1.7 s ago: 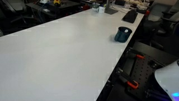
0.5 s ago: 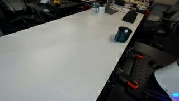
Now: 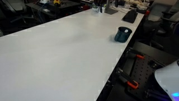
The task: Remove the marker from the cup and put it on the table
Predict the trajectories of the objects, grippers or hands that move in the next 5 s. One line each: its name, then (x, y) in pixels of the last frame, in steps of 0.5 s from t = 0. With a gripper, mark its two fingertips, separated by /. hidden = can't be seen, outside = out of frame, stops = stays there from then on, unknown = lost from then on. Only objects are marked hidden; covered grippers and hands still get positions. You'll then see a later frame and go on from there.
gripper: (115, 7)/(101, 12) (116, 8)/(102, 13) (119, 11)/(105, 15) (123, 12)/(110, 14) (123, 18)/(111, 18) (124, 22)/(112, 22) (127, 24)/(115, 25) (127, 25)/(115, 26) (130, 26)/(118, 27) (133, 29)/(122, 30) (130, 33)/(122, 33)

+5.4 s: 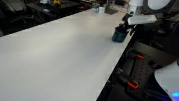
dark teal mug: (120, 35) (120, 35) (121, 36) (121, 36) (121, 36) (121, 36) (121, 37) (122, 38) stops
gripper: (130, 35)/(123, 35) (133, 34)/(122, 36) (131, 33)/(120, 34) (129, 27)/(118, 29) (129, 28)/(122, 30) (132, 29)/(124, 31) (131, 32)/(127, 33) (130, 32)/(130, 32) (132, 29)/(126, 31) (136, 23)/(125, 27) (139, 25)/(130, 31)

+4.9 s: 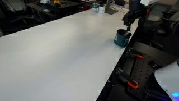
gripper: (139, 25)/(129, 30) (138, 24)/(133, 30) (138, 22)/(136, 29) (135, 23)/(130, 29) (134, 26)/(128, 31) (133, 30)/(128, 34) (132, 33)/(131, 34) (132, 32)/(130, 34) (129, 24)/(125, 28) (130, 22)/(124, 27) (132, 23)/(126, 28)

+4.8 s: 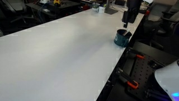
gripper: (132, 22)/(125, 27) (132, 25)/(126, 30) (129, 28)/(124, 33) (128, 32)/(125, 35) (127, 33)/(126, 34) (128, 32)/(125, 35) (131, 28)/(126, 33) (129, 26)/(124, 31) (127, 28)/(123, 33) (127, 33)/(125, 35) (126, 34)/(125, 35)

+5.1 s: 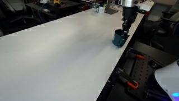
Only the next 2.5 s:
white marker with red-brown cap: (122, 36) (123, 29) (124, 21) (114, 24) (104, 27) (96, 29)
gripper: (126, 34)/(125, 35) (131, 29)/(130, 30) (129, 18)/(128, 19) (125, 11)/(124, 13) (106, 14)/(105, 15) (102, 31)/(101, 33)

